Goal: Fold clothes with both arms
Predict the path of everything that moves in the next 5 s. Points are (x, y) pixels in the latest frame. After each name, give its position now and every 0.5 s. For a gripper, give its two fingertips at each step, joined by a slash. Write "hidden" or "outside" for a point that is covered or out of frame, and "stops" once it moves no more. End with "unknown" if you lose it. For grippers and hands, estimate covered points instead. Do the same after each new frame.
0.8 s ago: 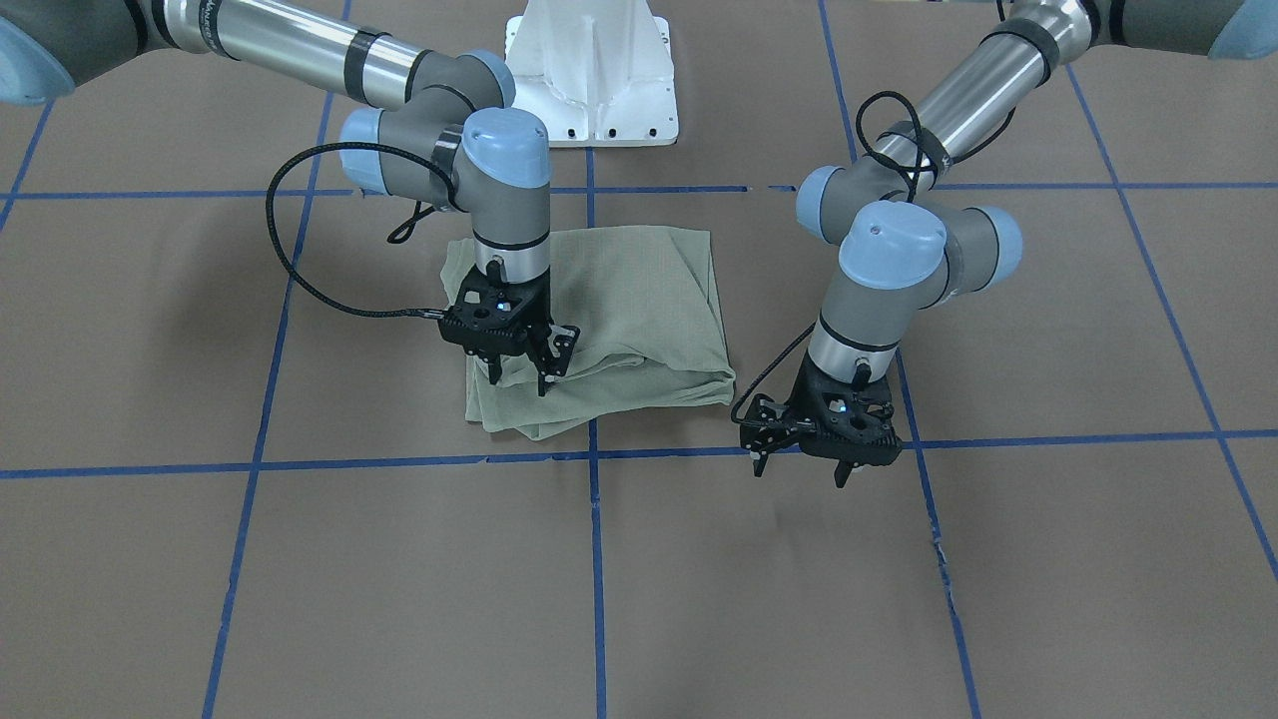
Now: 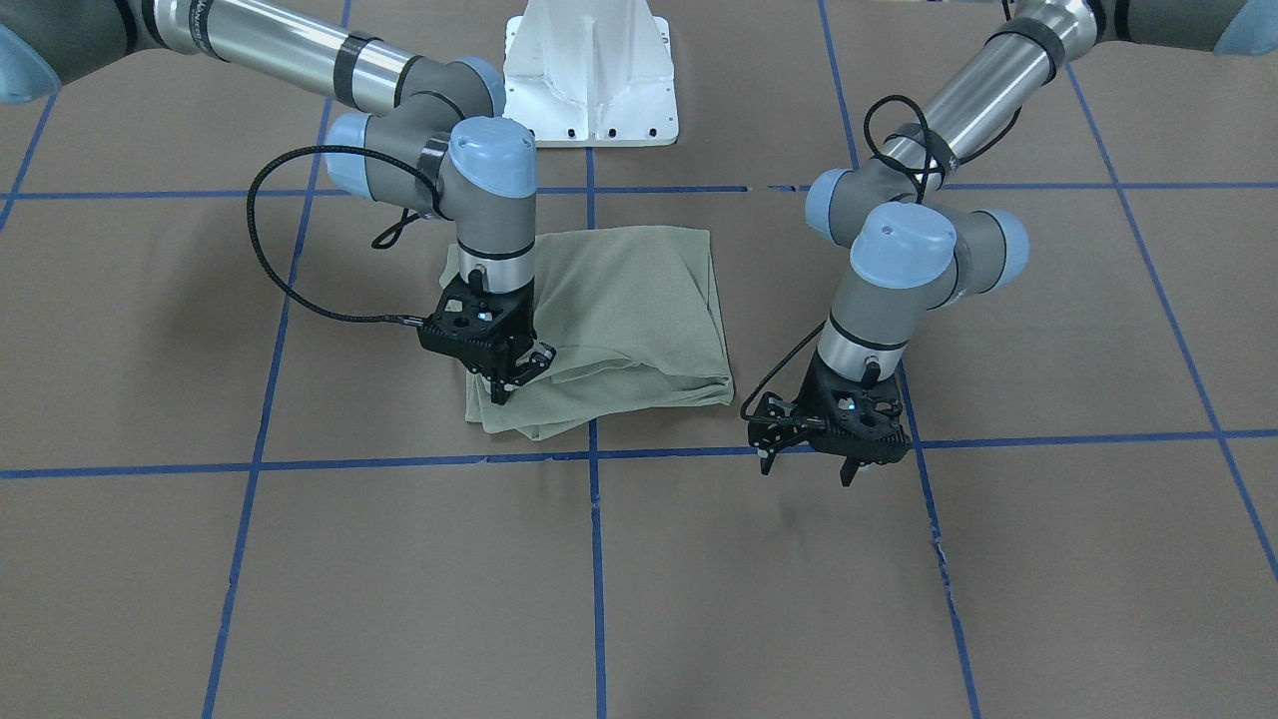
robot's left gripper: (839, 482)/(766, 470) (842, 481)/(768, 469) (839, 466)/(766, 452) (934, 420)/(855, 397) (1222, 375)/(1121, 343) outside outside outside stops
robot's right gripper: (503, 400)/(501, 399) (476, 429)/(474, 428) (489, 445)/(441, 437) (383, 468)/(296, 468) (60, 442)/outside outside outside outside outside stops

